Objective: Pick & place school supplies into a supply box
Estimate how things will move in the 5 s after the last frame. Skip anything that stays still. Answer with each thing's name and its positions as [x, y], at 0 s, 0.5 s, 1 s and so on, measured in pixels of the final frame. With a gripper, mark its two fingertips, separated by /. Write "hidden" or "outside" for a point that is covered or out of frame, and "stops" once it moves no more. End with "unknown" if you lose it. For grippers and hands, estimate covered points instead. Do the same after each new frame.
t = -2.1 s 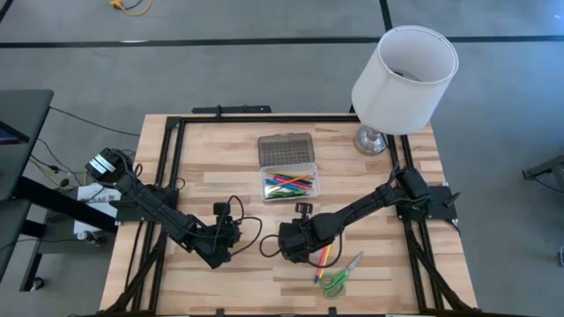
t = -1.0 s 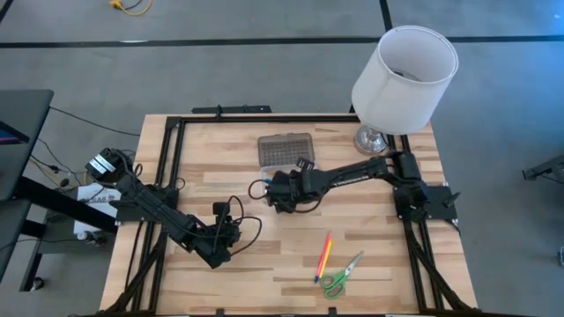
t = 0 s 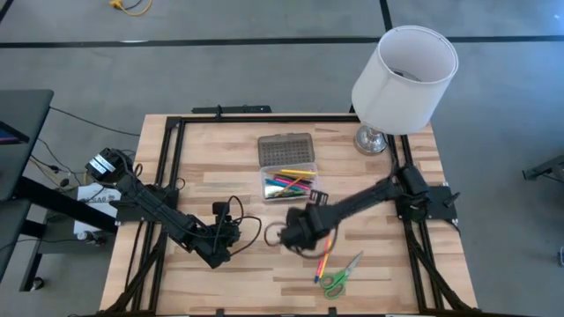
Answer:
robot's right gripper: [309, 219]/[310, 212] [320, 252]/[322, 245] [328, 282]/[330, 274] [329, 291]/[329, 283] [327, 297]/[327, 288] [331, 294]/[330, 286] [332, 292]/[332, 284] [332, 287]/[332, 280] [340, 275]/[342, 269] [337, 269]/[339, 263] [335, 271]/[336, 265]

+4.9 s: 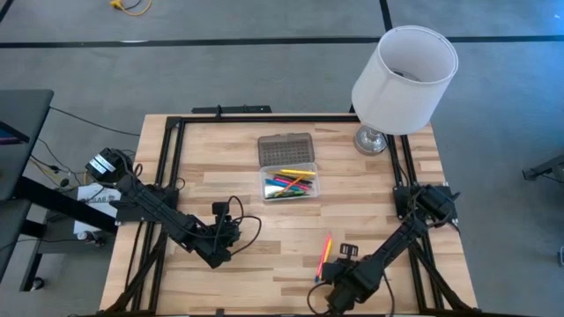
green-handled scissors: hidden hidden hidden [347, 268] [347, 264] [336, 241] [299, 202] [289, 177] hidden hidden hidden
pink pencil with blue eraser: [323, 257] [323, 257] [323, 257] [314, 253] [309, 251] stops
robot's right gripper: [335, 271]/[336, 265] [333, 272]/[334, 268] [333, 272]/[334, 267] [333, 268]/[334, 264] [337, 265]/[337, 261] [324, 246]/[324, 242] [295, 206]/[295, 202] [278, 179]/[279, 175] [275, 178]/[276, 175] [274, 180]/[277, 173] [278, 187]/[279, 181]

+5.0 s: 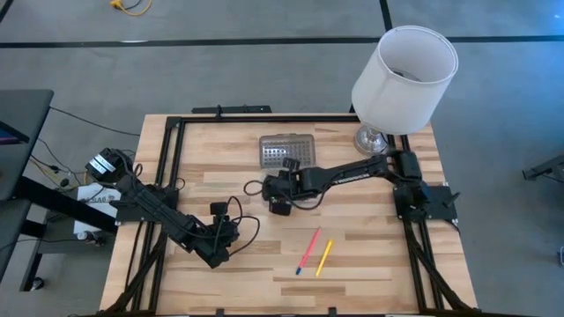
pink pencil with blue eraser: [308, 251] [308, 251] [308, 251] [308, 251] [308, 251] [307, 251] [304, 251] [297, 250] [293, 249] stops
yellow pen: [324, 258] [324, 258] hidden [324, 258] [324, 258] [318, 255] [311, 251] hidden [291, 244] stops
robot's left gripper: [238, 225]/[238, 232] [238, 225]/[238, 232] [244, 226]/[244, 233] [271, 235]/[271, 242] [280, 240]/[278, 247] [278, 240]/[277, 247] [271, 239]/[269, 246] [256, 238]/[254, 246] [250, 242]/[248, 250] stops
robot's right gripper: [278, 187]/[279, 181] [296, 221]/[295, 214] [313, 252]/[314, 245] [333, 261]/[335, 254] [333, 262]/[336, 256] [328, 255]/[331, 249] [320, 251]/[322, 244] [302, 242]/[304, 235] [296, 239]/[298, 232] [290, 244]/[292, 237] [289, 243]/[291, 236]

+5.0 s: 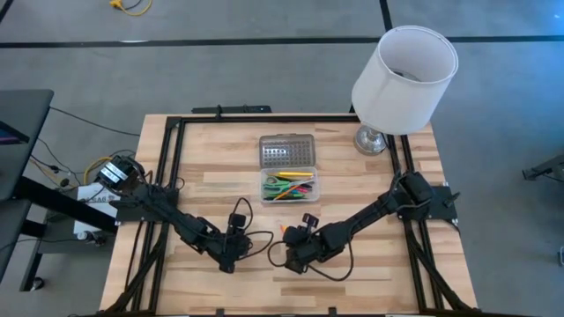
pink pencil with blue eraser: [292, 248] [302, 263] [321, 273] [337, 282] [342, 285] [342, 285] [342, 285] [342, 285] [342, 285] [342, 285] hidden
robot's left gripper: [251, 241]/[249, 248] [250, 241]/[249, 248] [250, 241]/[249, 248] [250, 241]/[249, 248] [250, 241]/[249, 248] [250, 240]/[249, 248] [257, 241]/[255, 249] [261, 238]/[260, 245] [267, 246]/[265, 254] [279, 244]/[278, 252] [280, 244]/[279, 251]
robot's right gripper: [289, 243]/[291, 236] [292, 242]/[294, 236] [296, 240]/[296, 238] [297, 245]/[298, 242] [295, 244]/[296, 241] [292, 243]/[292, 241] [278, 245]/[278, 242] [283, 247]/[283, 241] [293, 258]/[293, 251] [317, 271]/[318, 264] [332, 286]/[334, 279]

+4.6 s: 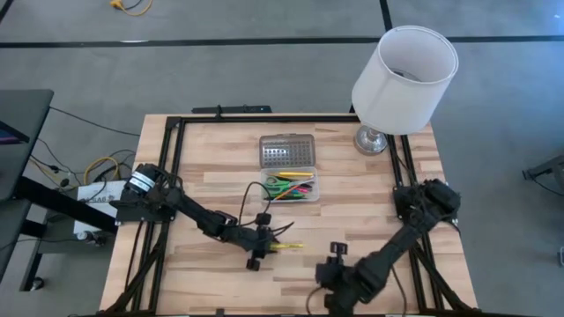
pink pencil with blue eraser: hidden hidden [342, 285] [341, 284] [335, 270] [333, 245] [333, 243] stops
robot's right gripper: [321, 274]/[321, 267] [335, 288]/[336, 281] [345, 296]/[347, 289] [340, 291]/[342, 285] [323, 271]/[325, 264] [320, 265]/[322, 258] [335, 254]/[339, 248] [340, 246]/[344, 241] [336, 245]/[340, 240] stops

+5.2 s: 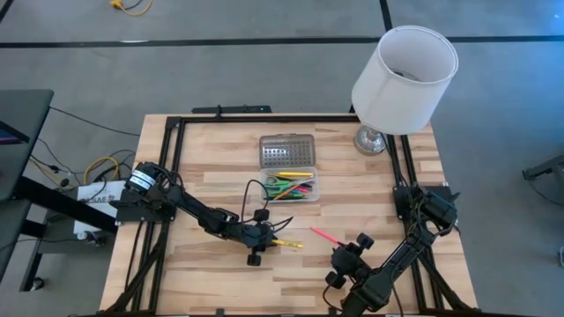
yellow pen: [285, 243] [285, 243] [285, 244] [286, 244] [286, 245] [285, 245] [285, 244] [285, 241] [287, 236] [289, 225] [291, 194]
robot's left gripper: [276, 240]/[275, 244] [277, 240]/[276, 245] [279, 238]/[278, 242] [283, 234]/[283, 238] [277, 241]/[276, 245] [276, 241]/[275, 244] [277, 241]/[276, 244] [277, 239]/[277, 242] [279, 235]/[279, 238] [282, 226]/[283, 229] [285, 192]/[285, 195]

